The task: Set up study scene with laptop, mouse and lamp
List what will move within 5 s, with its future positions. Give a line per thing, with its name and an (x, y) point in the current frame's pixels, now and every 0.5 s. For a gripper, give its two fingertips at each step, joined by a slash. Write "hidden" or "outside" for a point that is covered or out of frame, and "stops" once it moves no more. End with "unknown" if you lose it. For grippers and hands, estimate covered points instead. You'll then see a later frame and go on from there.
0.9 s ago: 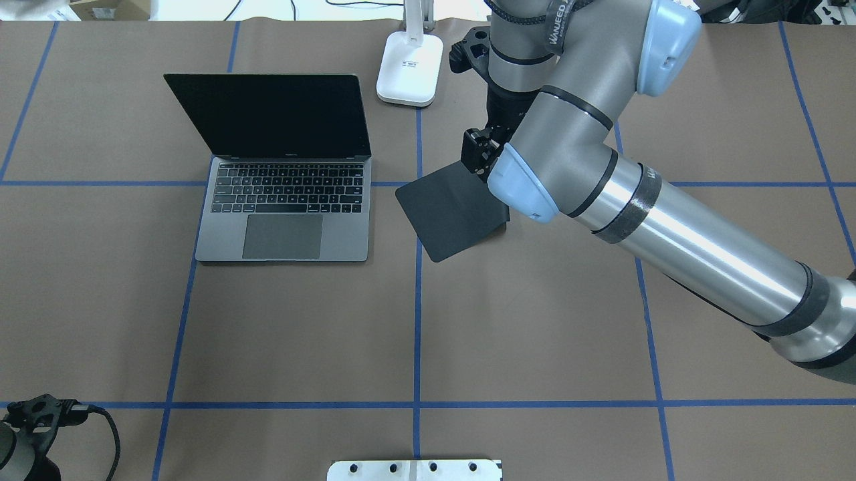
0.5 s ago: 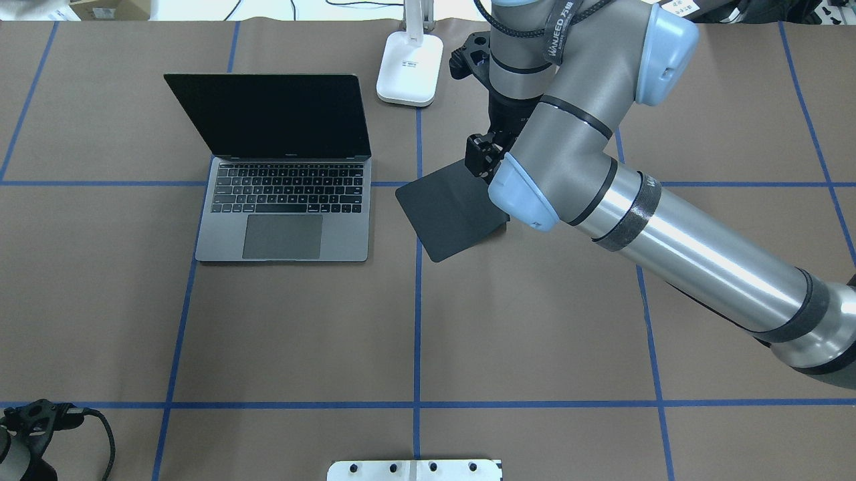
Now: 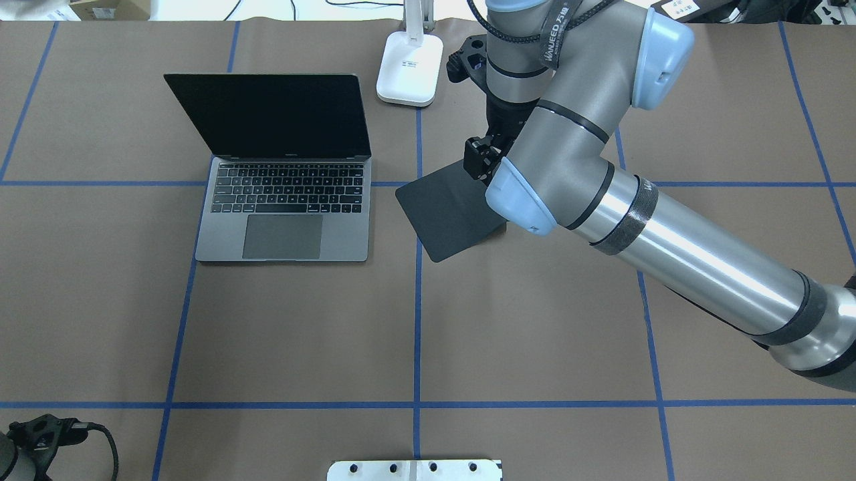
white computer mouse: hidden hidden hidden hidden hidden hidden hidden hidden hidden (170, 424) (210, 389)
robot's left gripper: outside outside outside outside outside outside outside outside outside (117, 466)/(152, 462) (206, 383)/(239, 381)
robot's right gripper: (488, 183)/(532, 154) (488, 184)/(532, 155) (486, 187)/(529, 157) (482, 190)/(525, 160) (481, 190)/(524, 159) (479, 191)/(522, 160) (480, 192)/(523, 161) (481, 194)/(524, 163) (492, 198)/(535, 167) (541, 171)/(585, 141) (621, 138)/(668, 114)

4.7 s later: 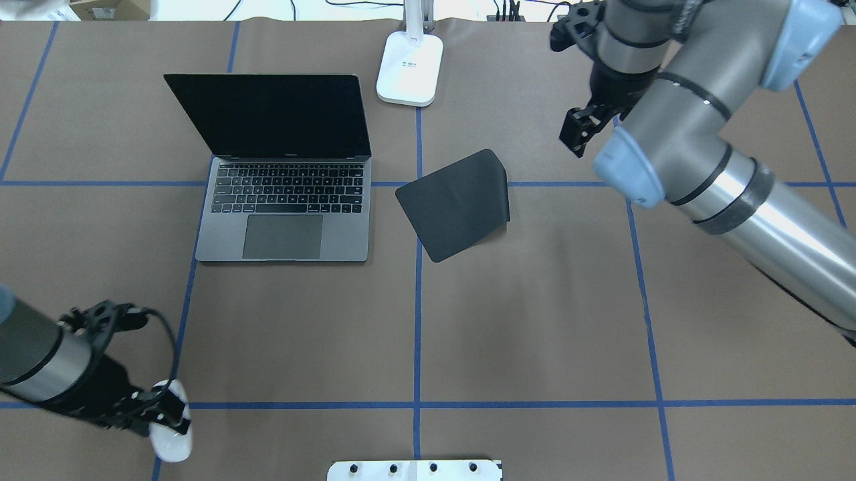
white computer mouse: (170, 424) (237, 365) (299, 304) (359, 245) (409, 203) (429, 185) (438, 178) (440, 183) stops
robot's left gripper: (149, 433)/(183, 431) (240, 352)/(274, 350) (290, 296)/(324, 293) (345, 244)/(379, 240) (395, 201)/(429, 197) (416, 184)/(448, 179) (422, 180)/(455, 176) (417, 185)/(465, 179) (372, 197)/(423, 192) (209, 184)/(265, 193) outside/(39, 131)
robot's right gripper: (577, 154)/(622, 125) (641, 138)/(687, 114) (663, 143)/(709, 121) (686, 148)/(731, 129) (711, 149)/(757, 132) (713, 149)/(759, 132) (720, 151)/(767, 135) (782, 146)/(832, 138) outside outside outside

